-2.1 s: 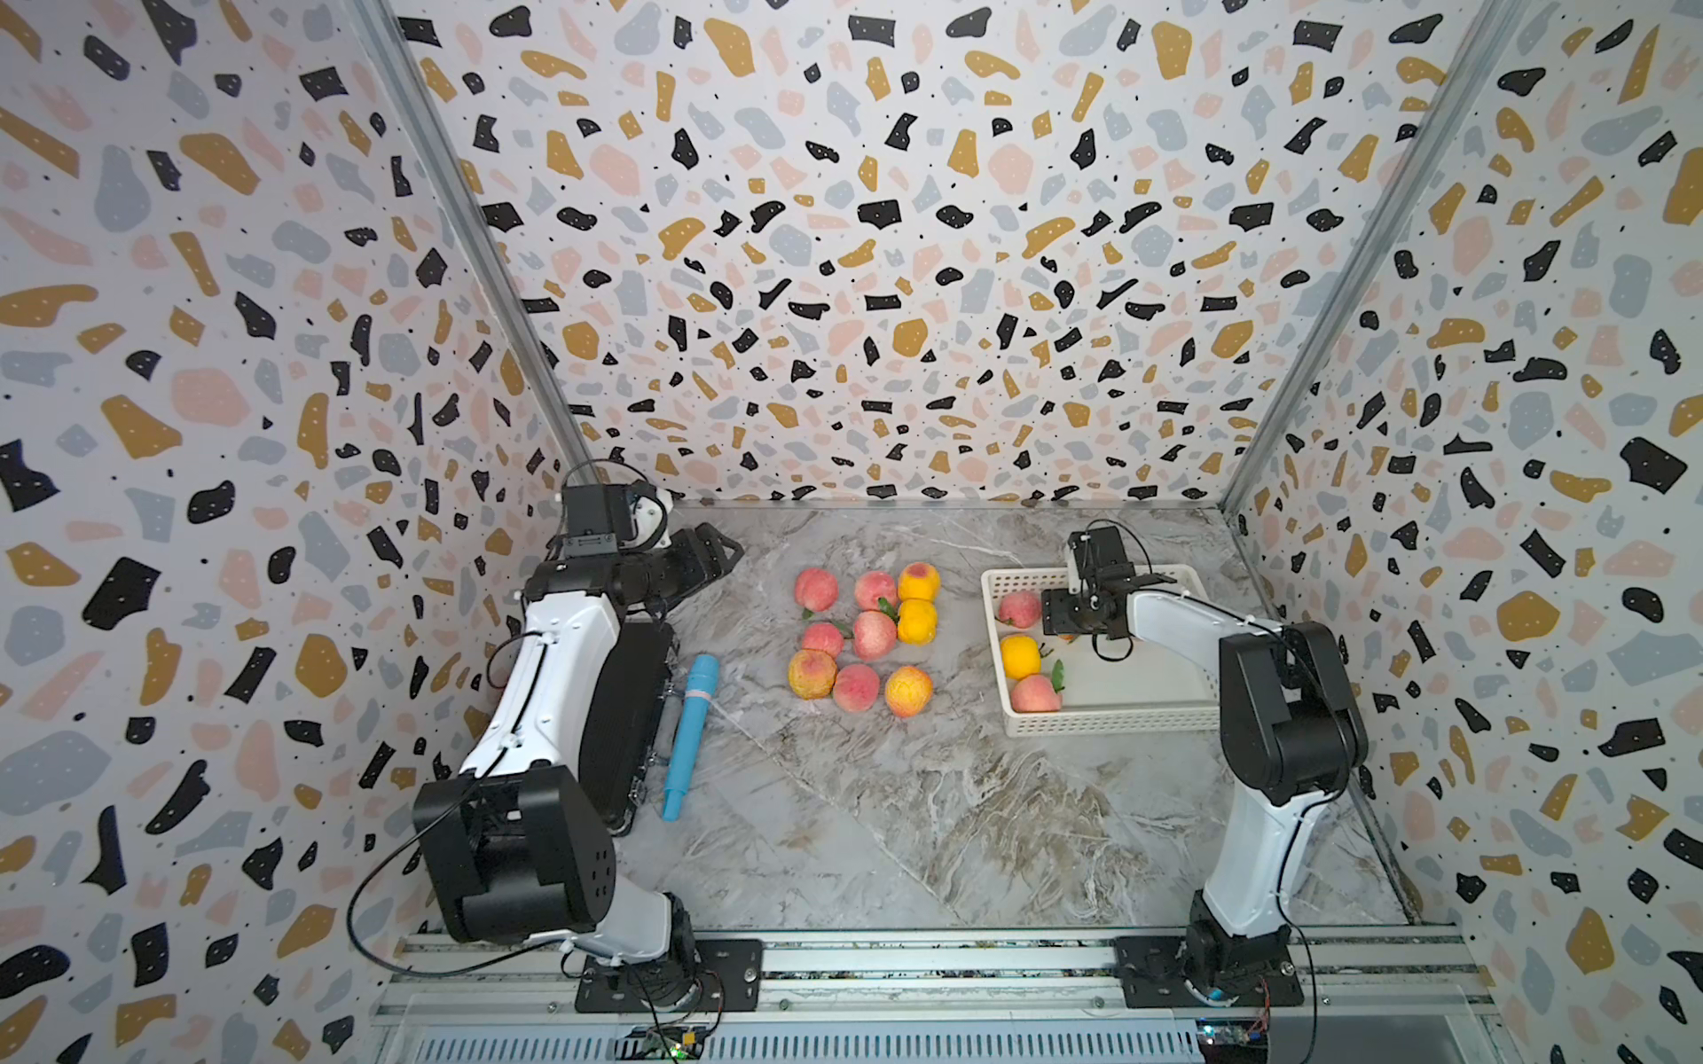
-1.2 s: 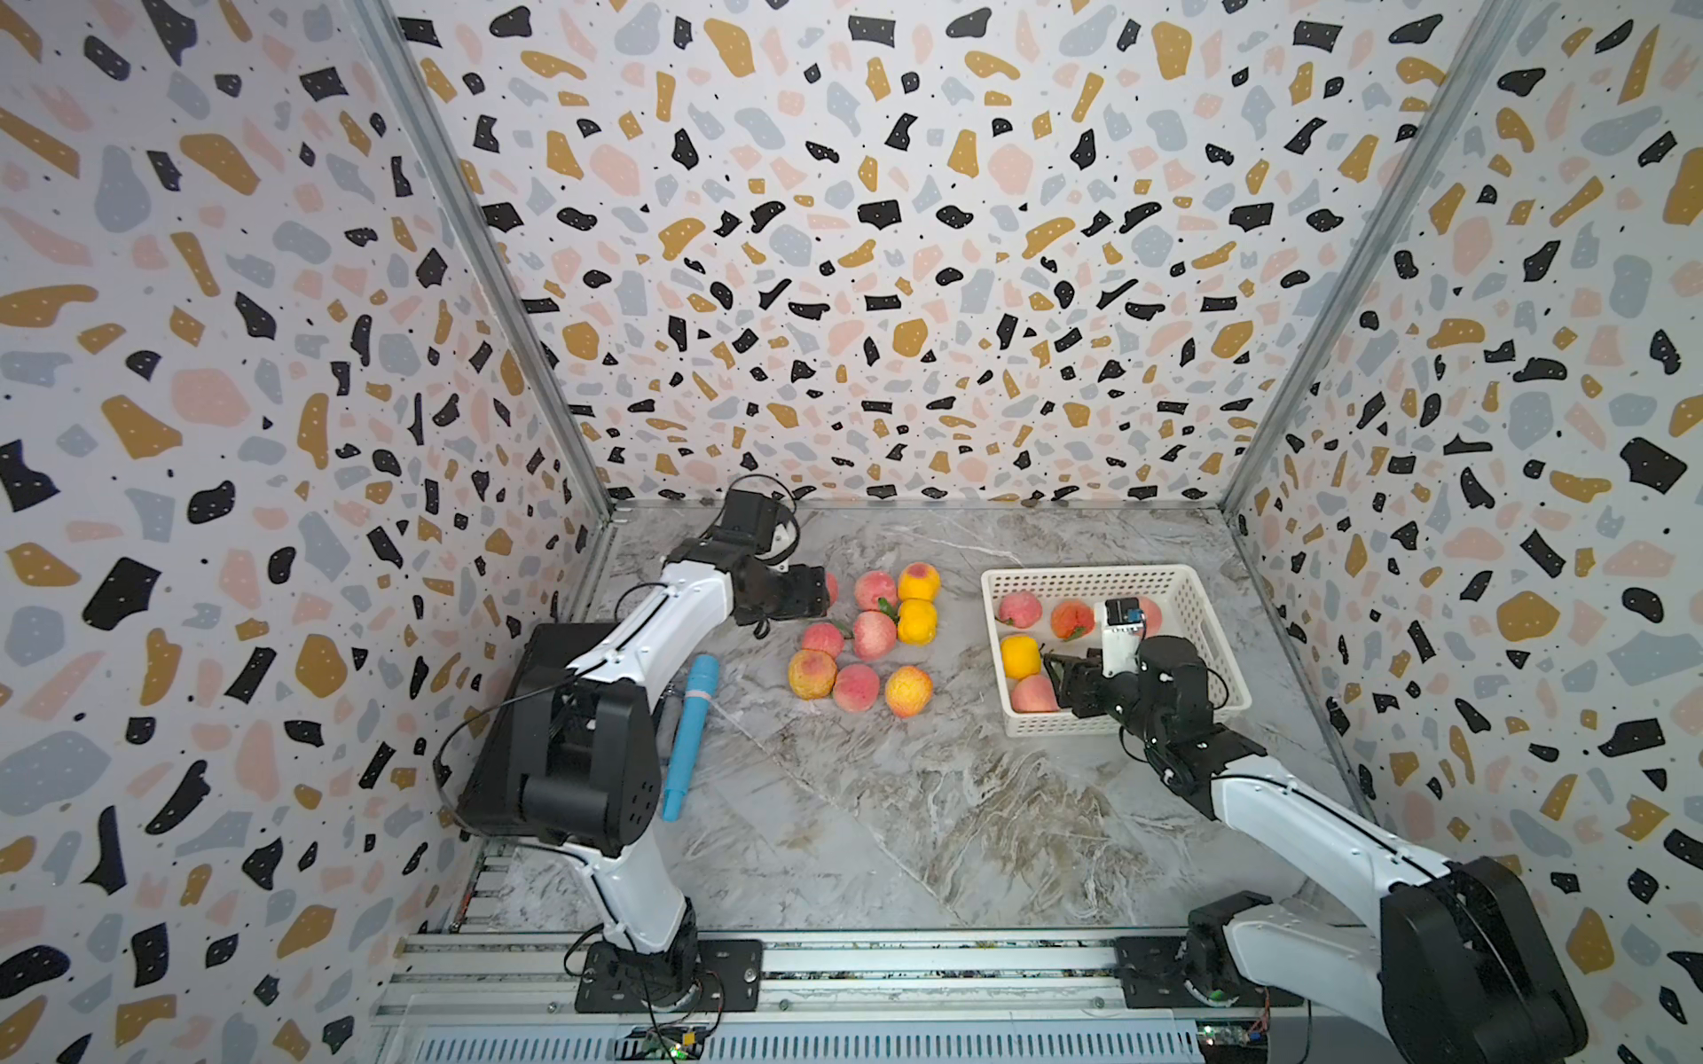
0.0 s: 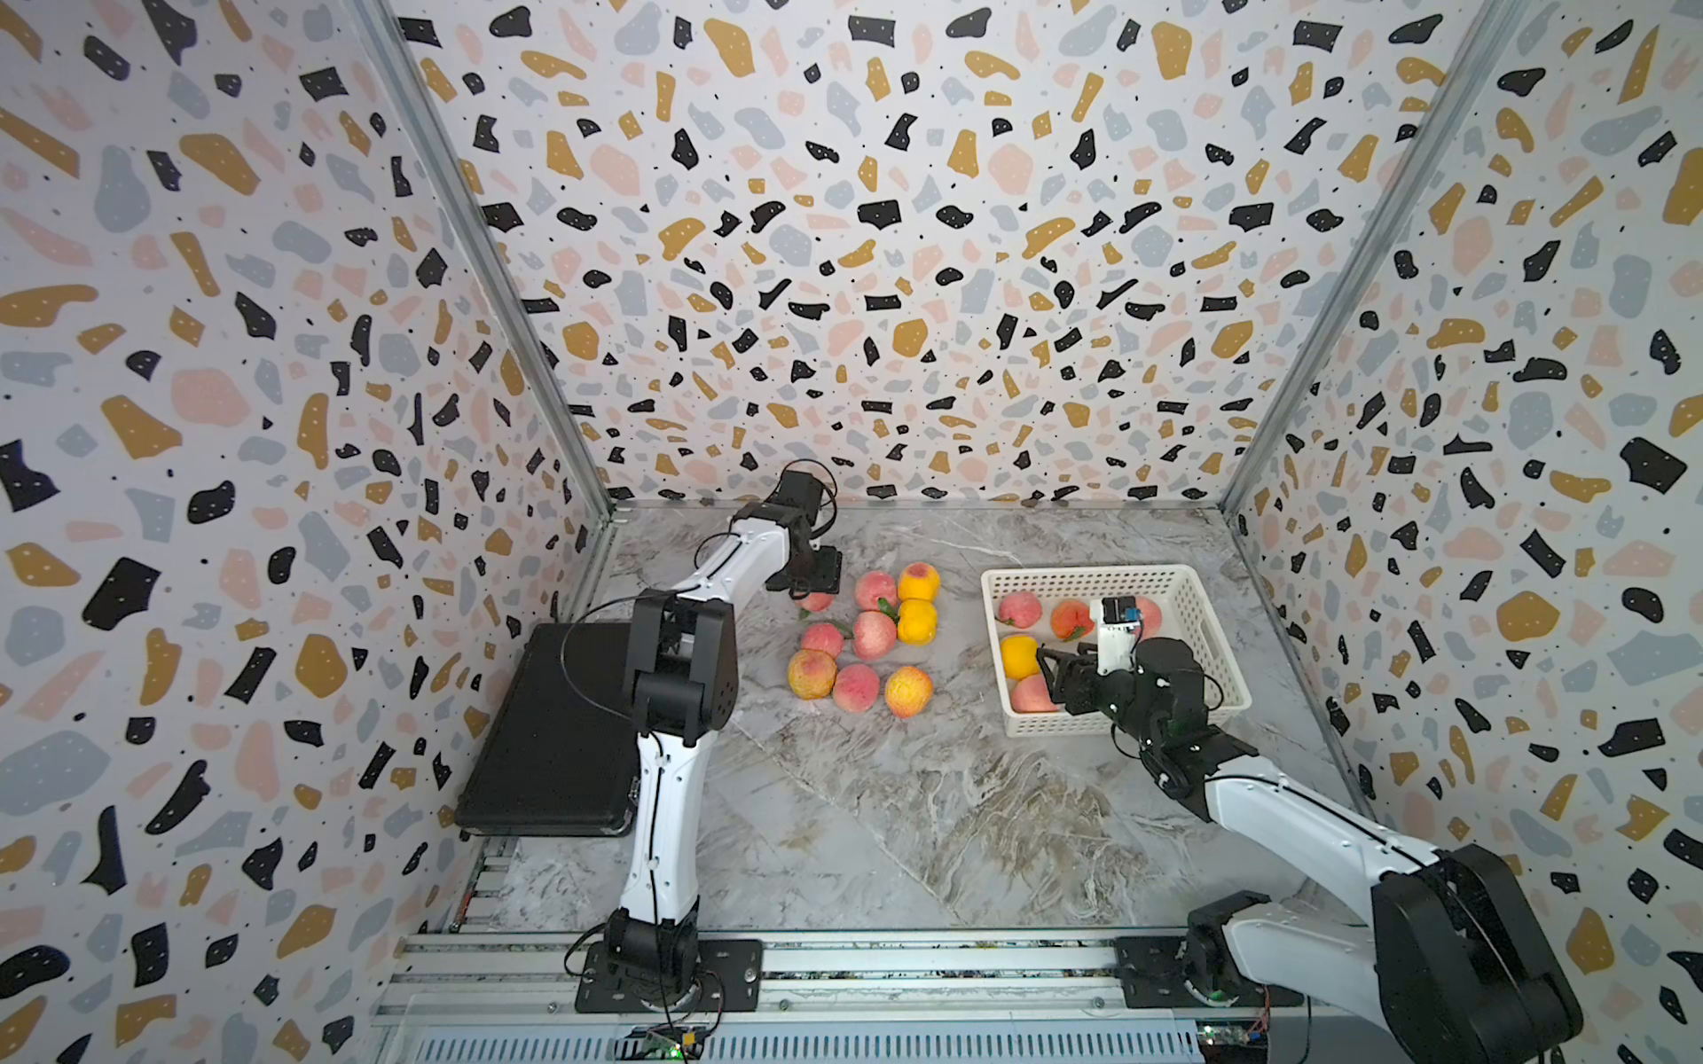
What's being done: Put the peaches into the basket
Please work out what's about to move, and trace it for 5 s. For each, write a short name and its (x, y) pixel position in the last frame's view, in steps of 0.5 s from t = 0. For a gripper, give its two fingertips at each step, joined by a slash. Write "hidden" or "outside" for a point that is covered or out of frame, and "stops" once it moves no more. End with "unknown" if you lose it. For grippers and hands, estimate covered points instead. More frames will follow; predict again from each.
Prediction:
white plastic basket: (1112, 646) (1112, 646) (1112, 646) (1112, 646) (1112, 646) (1112, 646) (1091, 646) (1069, 644) stops
pink peach: (814, 588) (810, 575) (929, 567) hidden hidden hidden (1051, 652) (1029, 649) (1027, 649) (1027, 649) hidden
yellow peach: (1019, 654) (1019, 654) (1019, 654) (1019, 654) hidden (1019, 654) (1003, 649) (981, 643) (977, 641) (977, 641) hidden
pink peach with leaf: (1035, 694) (1035, 694) (1035, 694) (1035, 694) (1035, 694) (1035, 694) (1017, 694) (989, 686) stops
red-orange peach: (1072, 620) (1072, 620) (1072, 620) hidden hidden hidden (1056, 614) (1040, 612) (1038, 612) (1038, 612) hidden
pink peach with leaf: (1136, 617) (1136, 617) (1136, 617) (1136, 617) (1136, 617) (1136, 617) (1120, 614) (1104, 615) stops
left gripper: (830, 593)/(835, 564) (824, 580)/(829, 546) (938, 587)/(948, 552) (1072, 650)/(1097, 618) (1078, 692)/(1107, 662) (1083, 678)/(1115, 644) (907, 591)/(913, 553) (857, 595)/(855, 562) (820, 576)/(810, 551) (797, 561)/(781, 539) (793, 561)/(777, 538)
right gripper: (1051, 700)/(1040, 660) (1053, 700)/(1043, 660) (1115, 643)/(1119, 608) (1205, 621)/(1225, 596) (1221, 593)/(1248, 575) (1205, 598)/(1232, 580) (1163, 596)/(1187, 572) (1143, 600)/(1165, 576) (1125, 586)/(1135, 558) (966, 612)/(963, 578) (902, 701)/(885, 666)

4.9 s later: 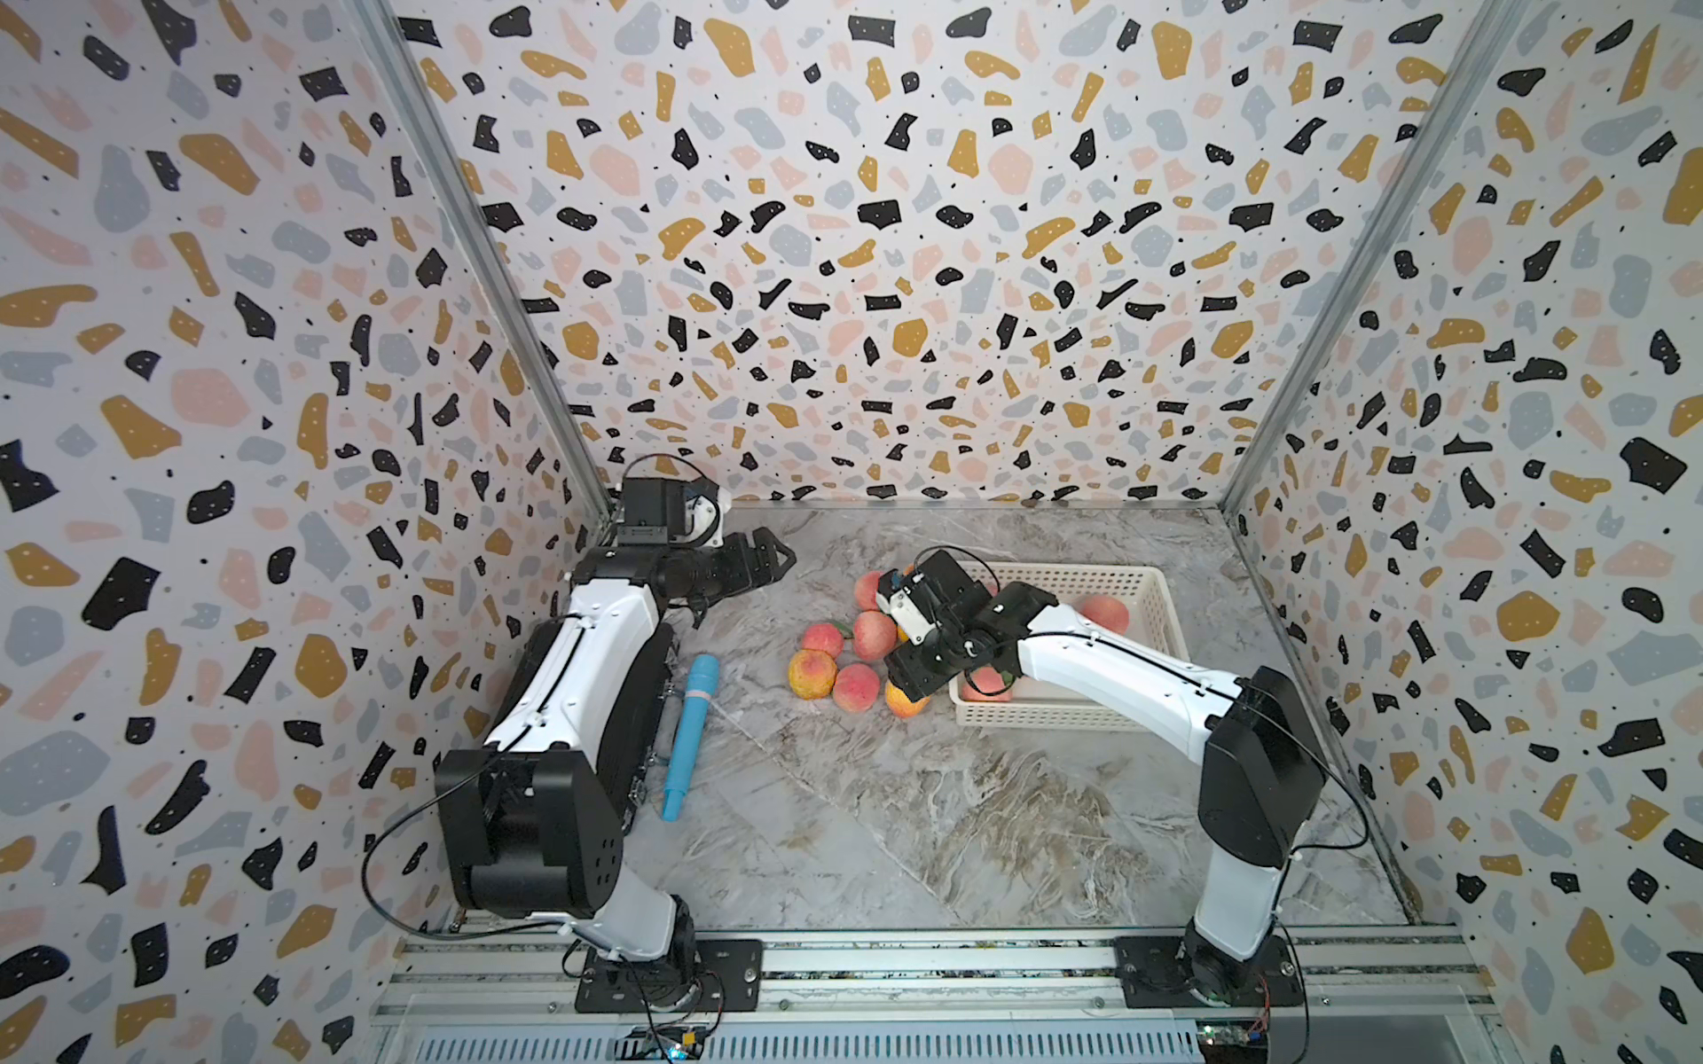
left gripper: (793, 561)/(777, 537) (793, 561)/(777, 538) (793, 561)/(777, 539) (793, 561)/(777, 540) (794, 563)/(778, 541) (795, 564)/(779, 542) (796, 564)/(780, 543) (796, 564)/(780, 543) (796, 566)/(782, 545) (824, 616)/(818, 586) (836, 669)/(838, 635)
right gripper: (902, 700)/(886, 665) (900, 705)/(883, 672) (898, 711)/(880, 678) (909, 714)/(891, 682) (970, 705)/(955, 672) (1031, 696)/(1020, 662) (1032, 703)/(1020, 668) (1026, 705)/(1010, 666) (1033, 707)/(1021, 667) stops

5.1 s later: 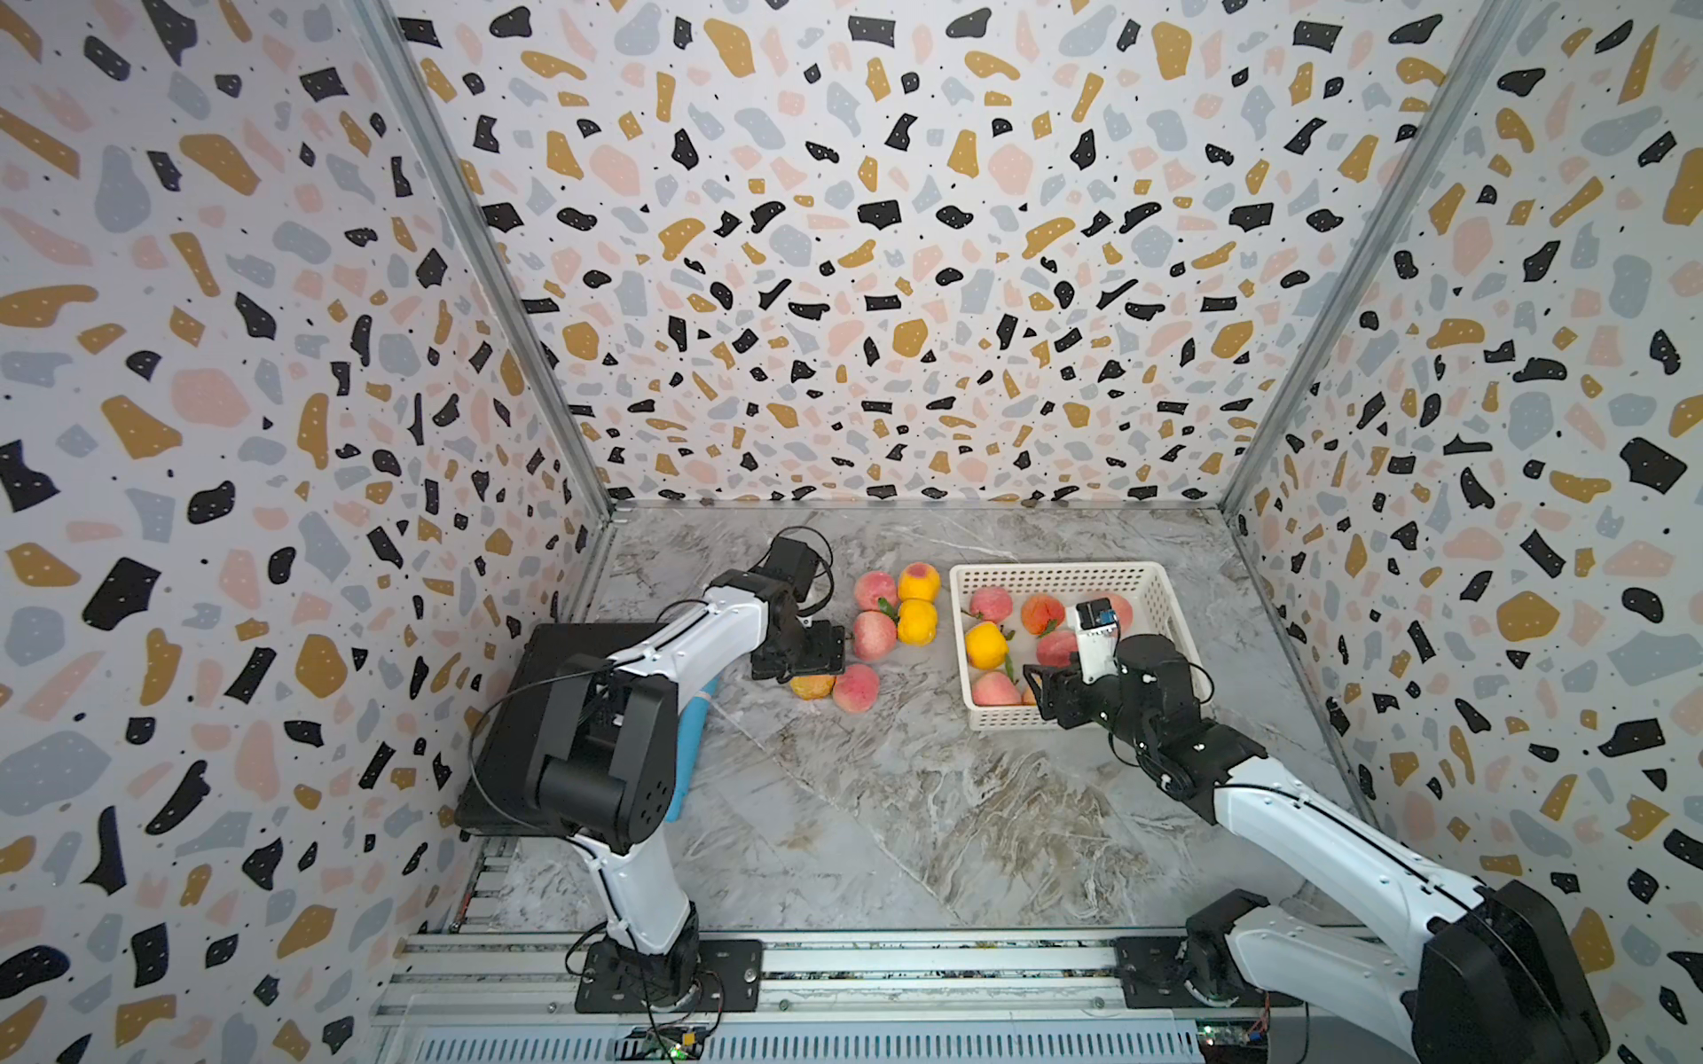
orange blush peach: (812, 673) (812, 673) hidden hidden hidden hidden (1030, 649) (1030, 647) hidden hidden (1030, 646)
left gripper: (835, 676)/(838, 641) (825, 681)/(827, 646) (820, 649)/(822, 612) (968, 628)/(987, 591) (1045, 663)/(1067, 629) (1032, 673)/(1059, 644) (1043, 662)/(1070, 627) (901, 607)/(912, 570) (807, 575)/(804, 545) (764, 560)/(750, 537) (754, 553)/(735, 532)
right gripper: (1038, 716)/(1025, 673) (1038, 716)/(1025, 673) (1043, 716)/(1030, 673) (1083, 697)/(1083, 657) (1144, 660)/(1152, 623) (1144, 668)/(1150, 630) (1134, 672)/(1135, 633) (1111, 673)/(1106, 635) (1018, 688)/(1007, 652) (918, 700)/(906, 665) (866, 698)/(856, 661)

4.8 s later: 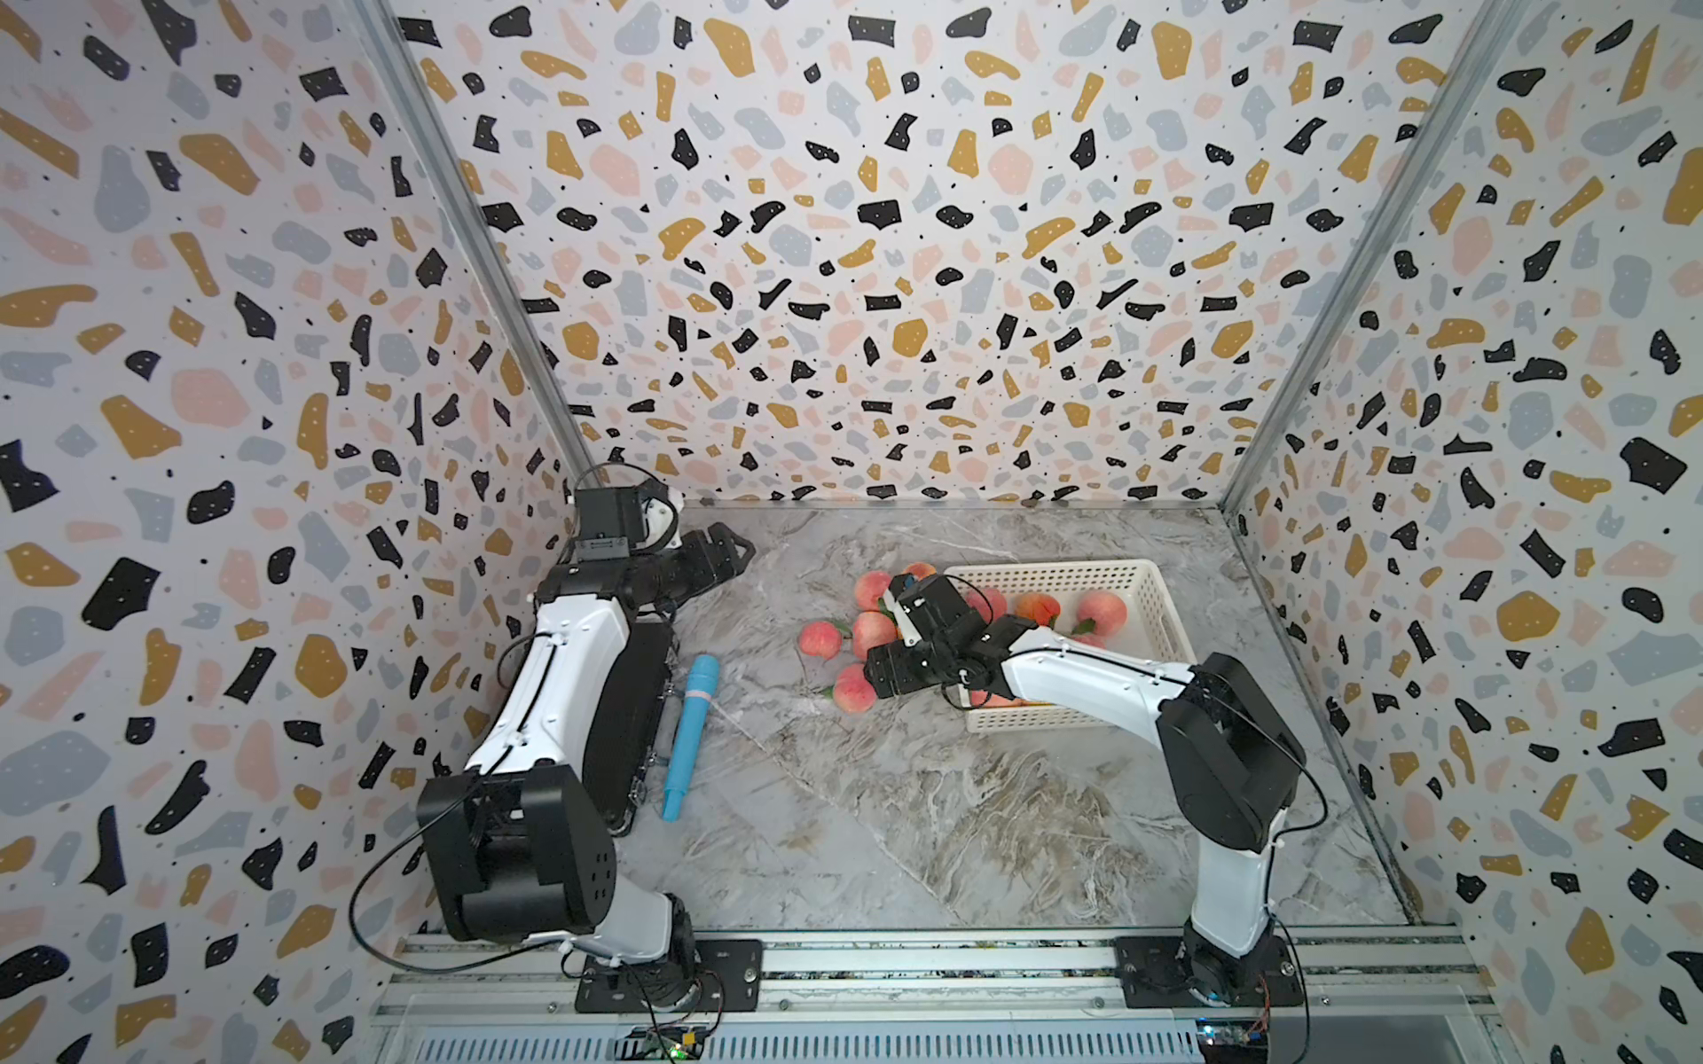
pink peach: (854, 686) (851, 689) (852, 690) (857, 694) hidden hidden hidden hidden hidden hidden (1125, 618)
left gripper: (753, 553)/(735, 532) (756, 553)/(737, 532) (758, 553)/(740, 532) (759, 553)/(740, 532) (760, 551)/(741, 531) (762, 549)/(742, 530) (764, 548)/(742, 529) (764, 548)/(742, 529) (764, 548)/(742, 529) (792, 564)/(776, 541) (836, 577)/(828, 548)
right gripper: (876, 697)/(865, 660) (846, 700)/(838, 662) (845, 706)/(837, 671) (864, 708)/(856, 673) (955, 689)/(950, 654) (1047, 670)/(1045, 635) (1115, 654)/(1115, 620) (1105, 631)/(1105, 596) (1098, 621)/(1098, 584) (1102, 636)/(1106, 597) (1106, 658)/(1114, 618)

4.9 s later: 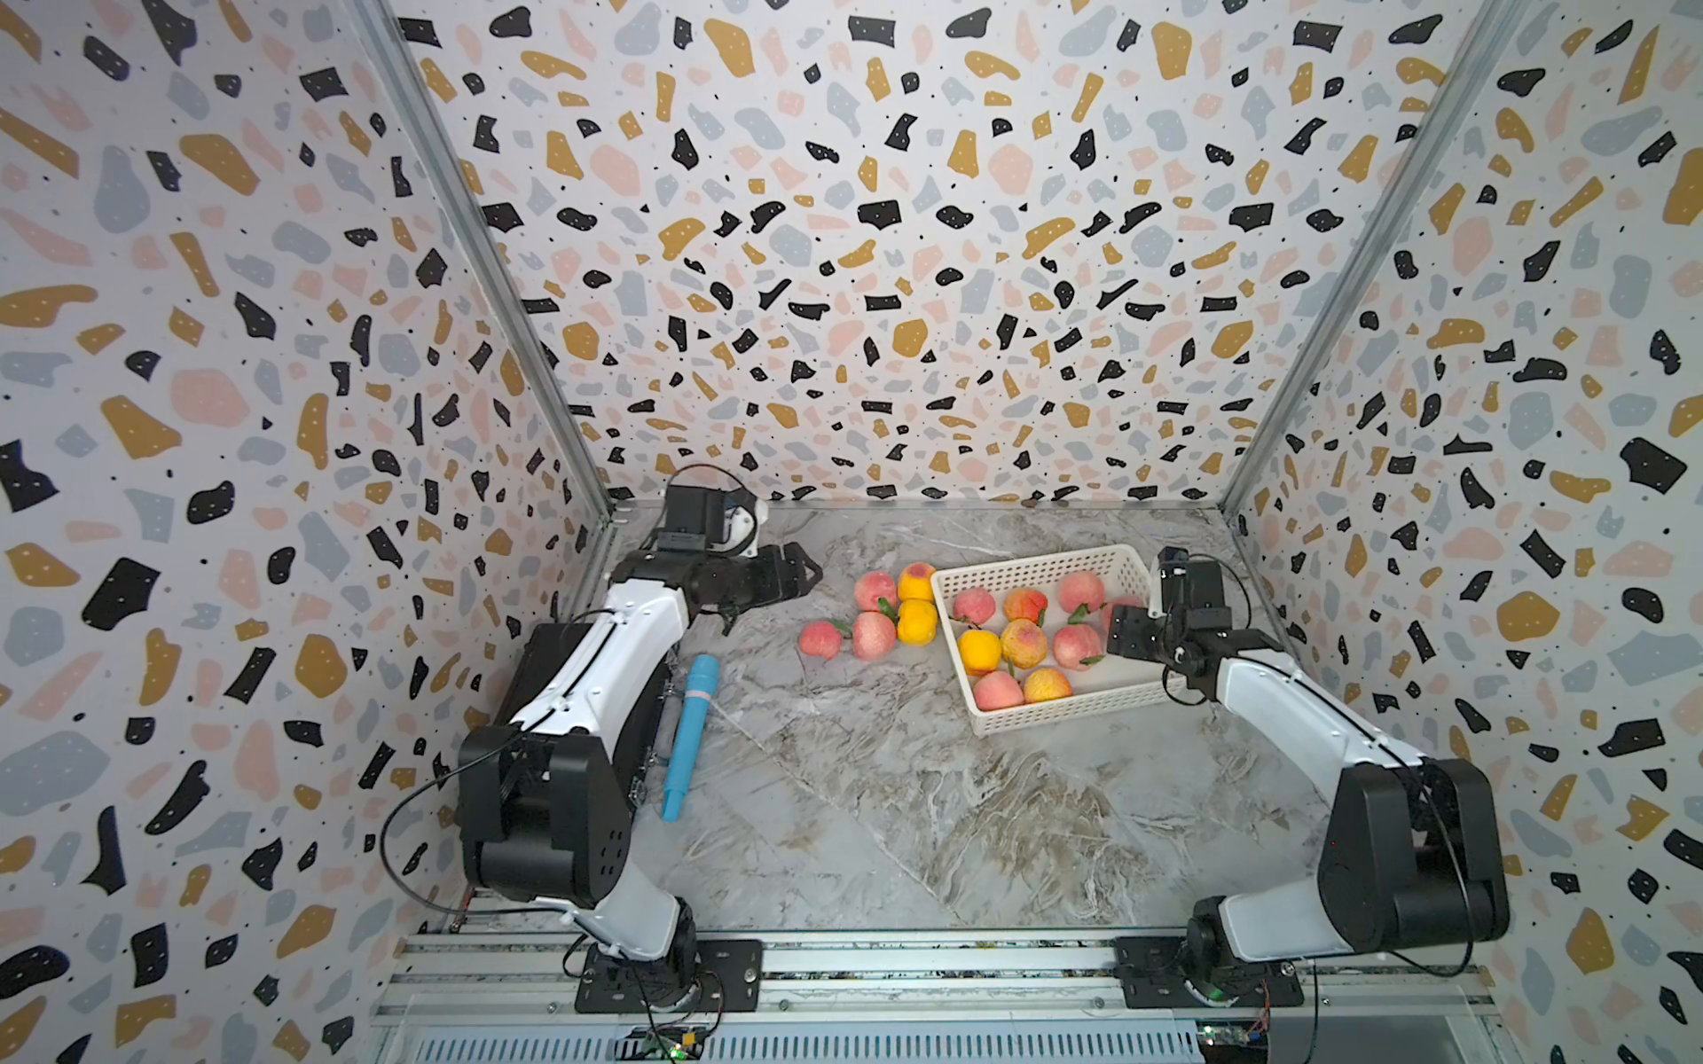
pink peach with leaf: (873, 633) (873, 633) (873, 633) (870, 638) (878, 670) (884, 702) (876, 697) (871, 689) hidden hidden (868, 677)
left gripper: (820, 580)/(809, 553) (899, 564)/(905, 529) (926, 596)/(942, 561) (928, 601)/(944, 568) (929, 600)/(945, 568) (927, 587)/(943, 553) (980, 584)/(998, 550) (1017, 612)/(1035, 579) (1025, 629)/(1045, 597) (1029, 632)/(1051, 597) (1015, 614)/(1037, 576)
right gripper: (1107, 652)/(1115, 612) (1104, 684)/(1110, 644) (1102, 684)/(1104, 644) (1102, 684)/(1104, 644) (1102, 684)/(1103, 644) (1102, 678)/(1104, 638) (1125, 653)/(1133, 617) (1142, 644)/(1153, 609) (1145, 645)/(1156, 609) (1143, 649)/(1152, 611) (1136, 654)/(1141, 614)

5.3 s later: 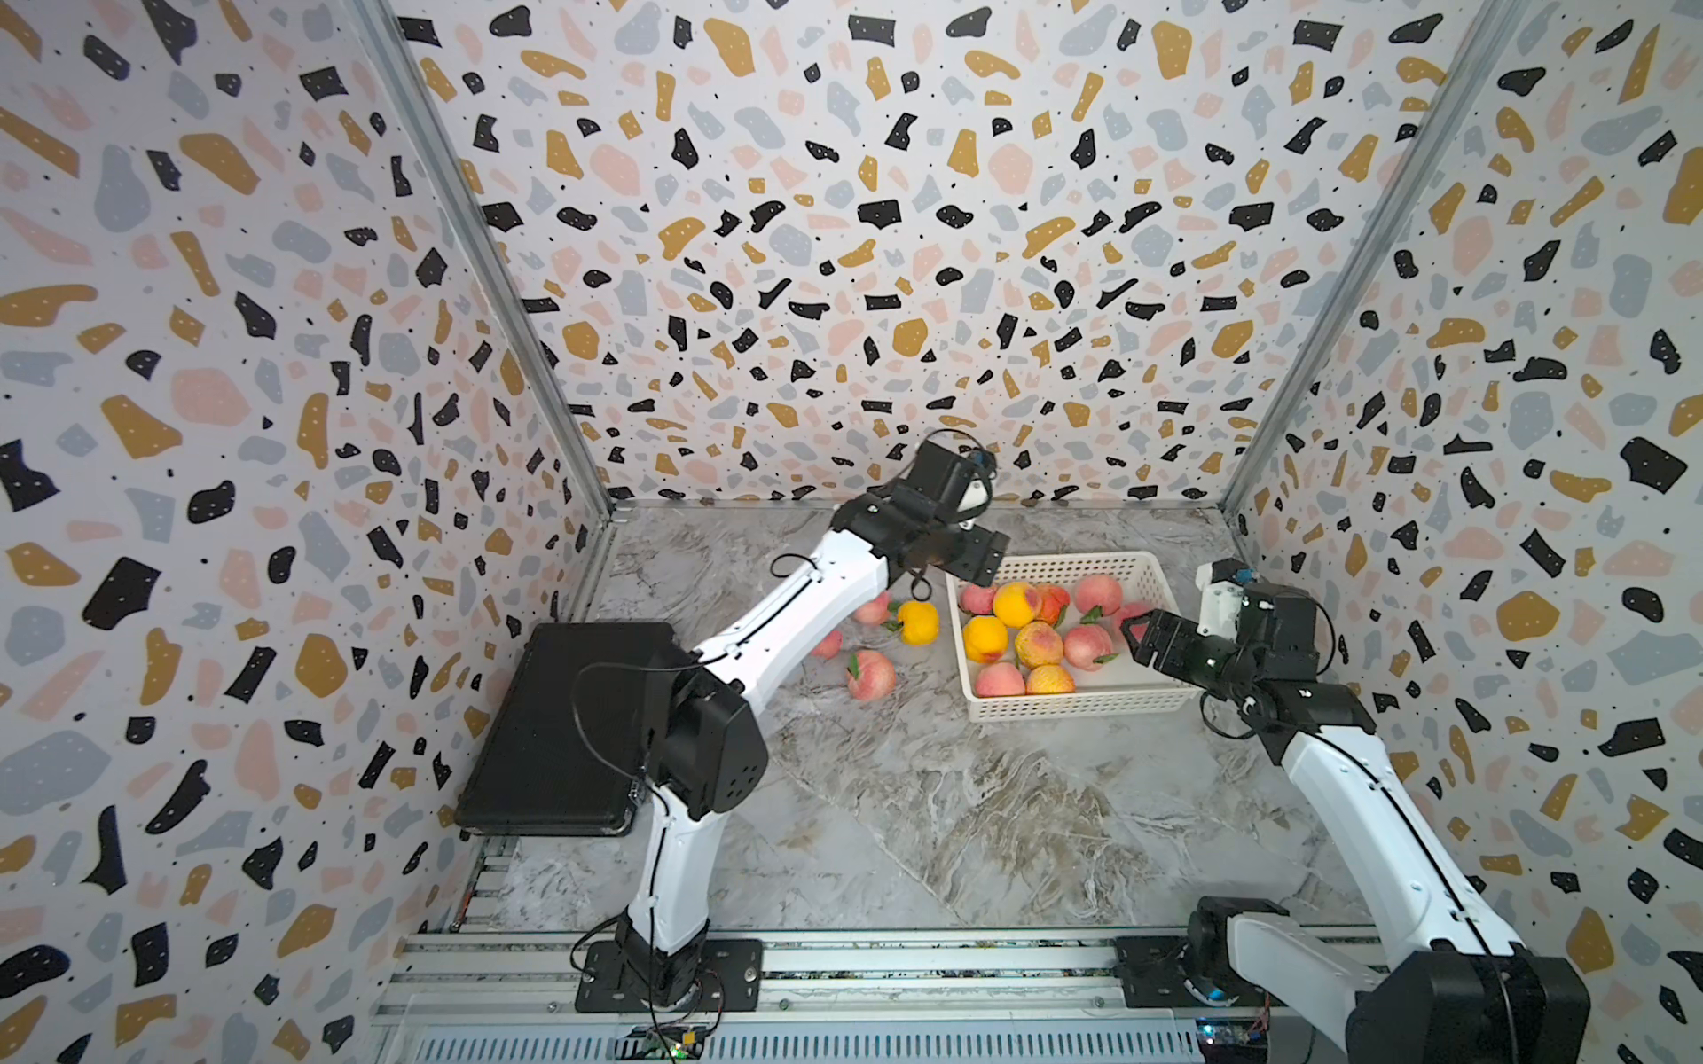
pink peach with leaf: (868, 676) (868, 677) (868, 678) (868, 678) (871, 678) (891, 662) (937, 620) hidden hidden (1145, 666) (1147, 668)
left gripper: (990, 585)/(1009, 545) (910, 574)/(916, 539) (830, 562)/(824, 532) (766, 552)/(749, 526) (764, 548)/(746, 524) (768, 547)/(748, 523) stops
right gripper: (1128, 657)/(1128, 617) (1037, 672)/(1032, 633) (946, 687)/(936, 649) (872, 700)/(859, 663) (869, 701)/(858, 664) (890, 686)/(878, 652) (1003, 656)/(995, 622) (1117, 663)/(1120, 628) (1128, 673)/(1132, 638) (1124, 674)/(1126, 637) (1123, 668)/(1123, 628)

